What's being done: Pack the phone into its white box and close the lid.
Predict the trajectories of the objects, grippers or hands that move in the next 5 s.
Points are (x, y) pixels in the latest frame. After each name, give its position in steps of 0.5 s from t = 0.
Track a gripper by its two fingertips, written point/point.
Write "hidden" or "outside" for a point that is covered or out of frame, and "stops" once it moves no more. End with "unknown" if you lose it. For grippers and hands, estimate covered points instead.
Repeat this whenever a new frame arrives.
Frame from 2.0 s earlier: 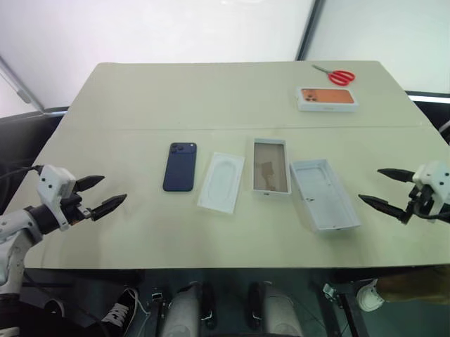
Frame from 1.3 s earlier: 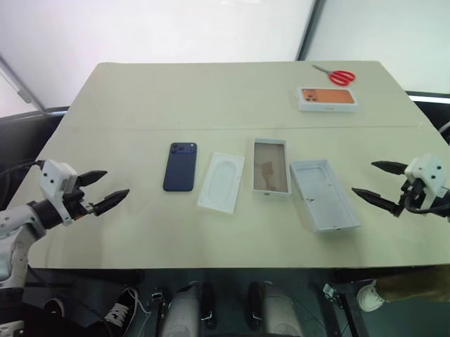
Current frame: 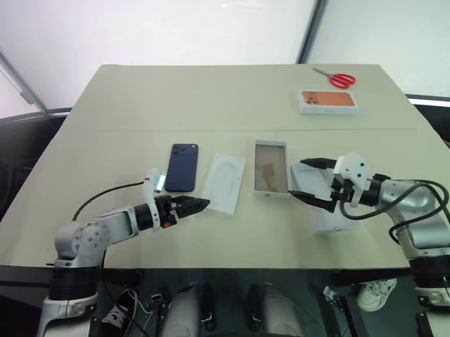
white insert tray: (224, 183) (224, 183) (224, 184) (225, 183) (227, 183) (232, 179) (227, 173) (217, 156) (218, 150) (229, 156) (240, 164)
white box base: (271, 168) (271, 168) (271, 168) (271, 168) (275, 169) (275, 169) (273, 169) (269, 170) (259, 178) (251, 180) (250, 180)
left gripper: (202, 201)/(210, 201) (212, 199)/(220, 198) (216, 206)/(223, 205) (207, 189)/(214, 189) (214, 183)/(221, 181) (215, 184)/(218, 183) (211, 178)/(213, 177) (202, 163)/(204, 161) (202, 158)/(204, 156) (212, 163)/(214, 161) (223, 170)/(226, 168)
right gripper: (300, 161)/(288, 191) (296, 161)/(284, 191) (294, 159)/(281, 188) (291, 156)/(278, 185) (289, 155)/(277, 184) (289, 155)/(275, 184) (284, 160)/(273, 188) (269, 180)/(264, 204) (257, 199)/(254, 207) (247, 194)/(245, 216) (271, 174)/(266, 197)

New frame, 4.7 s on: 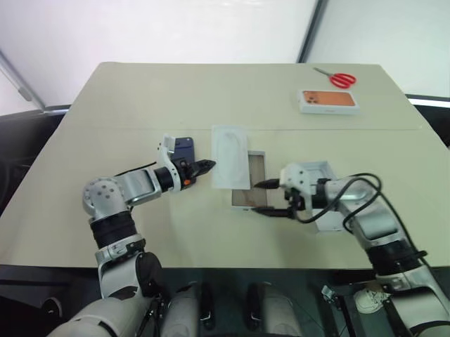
white insert tray: (231, 157) (246, 169) (251, 176) (250, 179) (250, 179) (249, 179) (248, 179) stops
left gripper: (214, 164)/(216, 162) (230, 174)/(232, 172) (235, 178)/(239, 176) (233, 176)/(240, 172) (216, 161)/(225, 157) (191, 150)/(198, 145) (166, 158)/(175, 149) (155, 164)/(164, 152) (160, 162)/(170, 152) (162, 163)/(173, 154) (168, 165)/(177, 158)
right gripper: (253, 186)/(251, 209) (283, 166)/(277, 190) (292, 159)/(284, 181) (288, 157)/(279, 180) (265, 162)/(260, 175) (242, 174)/(241, 176) (227, 169)/(226, 171) (204, 156)/(202, 158) (194, 167)/(193, 169) stops

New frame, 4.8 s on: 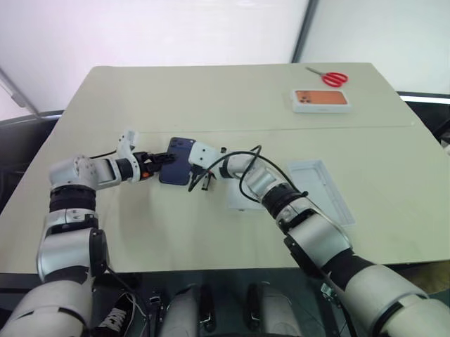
dark blue phone: (179, 161) (180, 159) (181, 158) (182, 161) (184, 166) (188, 161) (194, 161) (195, 157) (193, 155) (199, 162) (209, 167)
white insert tray: (245, 180) (245, 180) (245, 181) (244, 181) (243, 180) (245, 181) (242, 179) (232, 177) (218, 175) (221, 176) (222, 173)
white box base: (245, 180) (245, 181) (245, 182) (244, 182) (243, 181) (245, 182) (242, 181) (232, 179) (218, 177) (221, 177) (222, 175)
left gripper: (167, 164)/(176, 157) (171, 166)/(178, 160) (175, 167)/(180, 164) (177, 170)/(182, 167) (182, 175)/(185, 171) (187, 171)/(190, 167) (193, 170)/(196, 167) (193, 168)/(196, 164) (191, 166)/(194, 163) (198, 173)/(200, 169) (205, 176)/(209, 171)
right gripper: (191, 169)/(190, 172) (193, 168)/(191, 171) (194, 166)/(193, 169) (207, 172)/(205, 188) (231, 181)/(229, 212) (238, 198)/(239, 220) (241, 201)/(241, 212) (231, 199)/(230, 207) (213, 196)/(211, 207) (229, 181)/(224, 201) (250, 162)/(242, 180)

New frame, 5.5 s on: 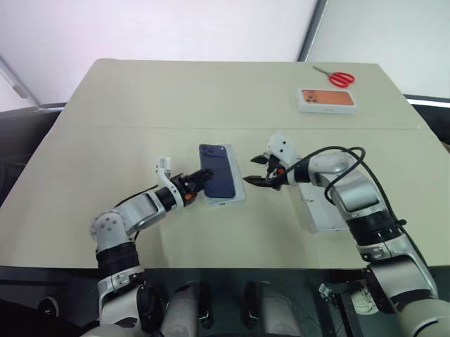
dark blue phone: (217, 171) (221, 172) (221, 173) (221, 173) (229, 174) (253, 180) (272, 181) (283, 182) (288, 182) (292, 182) (295, 182)
white box base: (222, 175) (222, 175) (222, 175) (223, 175) (230, 176) (254, 181) (272, 183) (284, 183) (289, 183) (293, 183) (295, 183)
white box lid: (324, 196) (324, 196) (324, 196) (324, 196) (326, 197) (331, 199) (339, 200) (348, 201) (351, 201) (354, 201) (356, 201)
left gripper: (207, 180)/(214, 171) (207, 180)/(217, 166) (194, 174)/(204, 161) (191, 171)/(193, 169) (208, 175)/(210, 172) (233, 180)/(236, 178) (251, 182)/(253, 180) (256, 180)/(259, 179) (247, 175)/(249, 174) (238, 169)/(240, 170) (222, 160)/(224, 160)
right gripper: (250, 161)/(242, 178) (247, 161)/(239, 179) (245, 161)/(238, 180) (247, 166)/(245, 168) (248, 176)/(247, 178) (273, 183)/(272, 185) (290, 184)/(290, 186) (302, 182)/(302, 184) (308, 178)/(307, 180) (313, 175)/(312, 177) (318, 180)/(317, 182)

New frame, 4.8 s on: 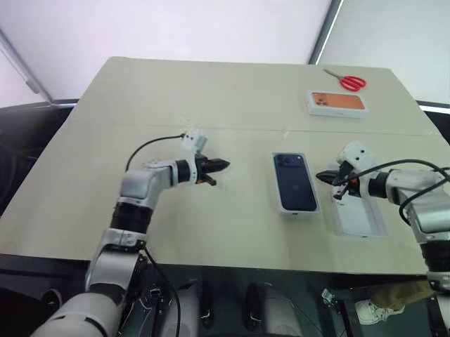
white box lid: (356, 201) (356, 201) (363, 203) (366, 204) (366, 204) (366, 204) (366, 203) (357, 189) (297, 145) (273, 150) (260, 170)
left gripper: (229, 163)/(231, 164) (213, 154)/(214, 155) (205, 162)/(206, 164) (192, 159)/(202, 175) (196, 158)/(203, 185) (206, 170)/(208, 204) (212, 174)/(213, 209) (212, 173)/(216, 206) (208, 157)/(219, 180) (227, 158)/(234, 171) (252, 165)/(252, 167)
right gripper: (316, 174)/(316, 176) (320, 189)/(319, 190) (327, 192)/(326, 194) (340, 169)/(324, 185) (356, 194)/(331, 202) (356, 200)/(328, 204) (345, 202)/(335, 204) (335, 187)/(330, 186) (289, 143)/(284, 141) (269, 148)/(265, 145) (258, 166)/(254, 164)

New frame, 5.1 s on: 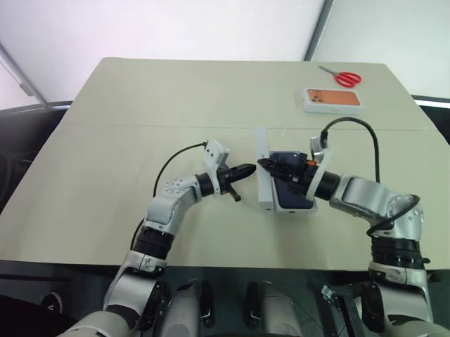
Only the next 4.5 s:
white box base: (292, 181) (293, 181) (295, 183) (295, 183) (299, 184) (301, 184) (301, 185) hidden hidden hidden
white box lid: (264, 170) (272, 172) (287, 177) (293, 180) (298, 180) (301, 180) (300, 181) (301, 181) (300, 183) (297, 185)
left gripper: (256, 166)/(257, 168) (262, 164)/(263, 167) (271, 165)/(272, 167) (268, 169)/(268, 171) (273, 177)/(274, 178) (277, 176)/(278, 177) (278, 175)/(278, 177) (285, 167)/(286, 169) (283, 182)/(284, 184) (278, 201)/(279, 204)
right gripper: (262, 164)/(257, 161) (282, 160)/(277, 153) (307, 156)/(305, 155) (320, 156)/(319, 158) (316, 162)/(315, 164) (317, 165)/(317, 167) (317, 167)/(317, 169) (307, 160)/(307, 162) (306, 177)/(305, 179) (309, 199)/(308, 201)

